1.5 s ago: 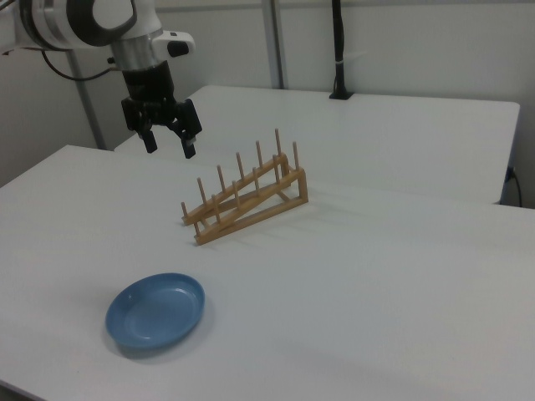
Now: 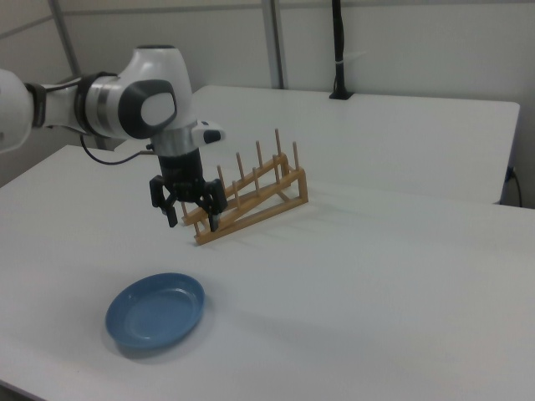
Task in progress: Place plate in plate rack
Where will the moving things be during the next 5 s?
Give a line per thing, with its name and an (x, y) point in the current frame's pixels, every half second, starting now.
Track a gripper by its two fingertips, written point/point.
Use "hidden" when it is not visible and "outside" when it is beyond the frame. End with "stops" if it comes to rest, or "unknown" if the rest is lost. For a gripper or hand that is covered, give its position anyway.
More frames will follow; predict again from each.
blue plate: (155, 311) (155, 311) (155, 311) (156, 304) (161, 284) (169, 251) (181, 215) (193, 179) (207, 152) (222, 136) (238, 119)
gripper: (214, 229)/(176, 225) (215, 257)/(179, 256) (209, 292)/(189, 294) (207, 299)/(199, 300) (209, 284)/(207, 284) (211, 238)/(209, 238) (205, 191)/(203, 191) (213, 152)/(211, 153) (235, 137)/(234, 137) (246, 122)/(245, 122) (256, 112)/(255, 113)

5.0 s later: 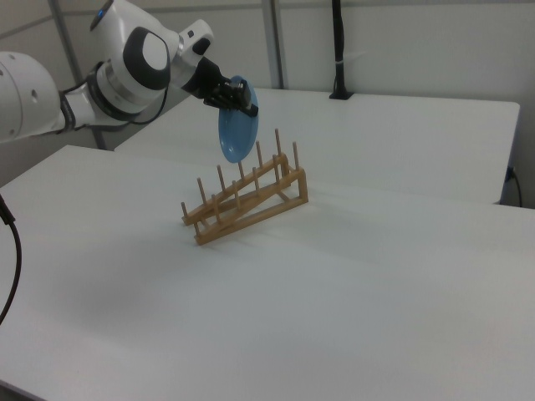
blue plate: (238, 119) (236, 131) (235, 136) (236, 133) (239, 134) (241, 139) (241, 150) (241, 161) (241, 165) stops
gripper: (256, 112)/(255, 113) (255, 123)/(254, 124) (256, 129)/(255, 130) (256, 122)/(254, 123) (261, 125)/(260, 125) (257, 126)/(256, 127) (256, 138)/(255, 139) (261, 132)/(244, 138) (247, 120)/(223, 121) (215, 133)/(189, 130) (182, 146)/(148, 144)

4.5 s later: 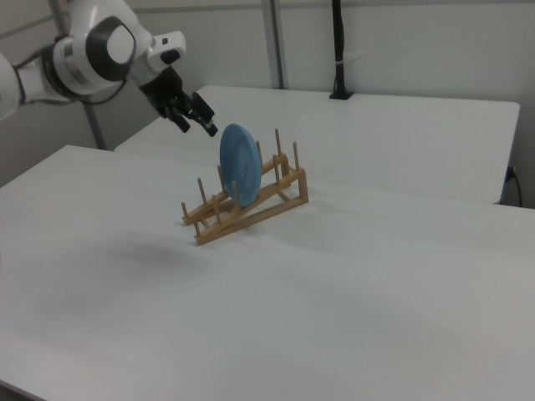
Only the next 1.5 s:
gripper: (215, 133)/(190, 130) (182, 145)/(150, 143) (178, 158)/(144, 153) (183, 161)/(149, 155)

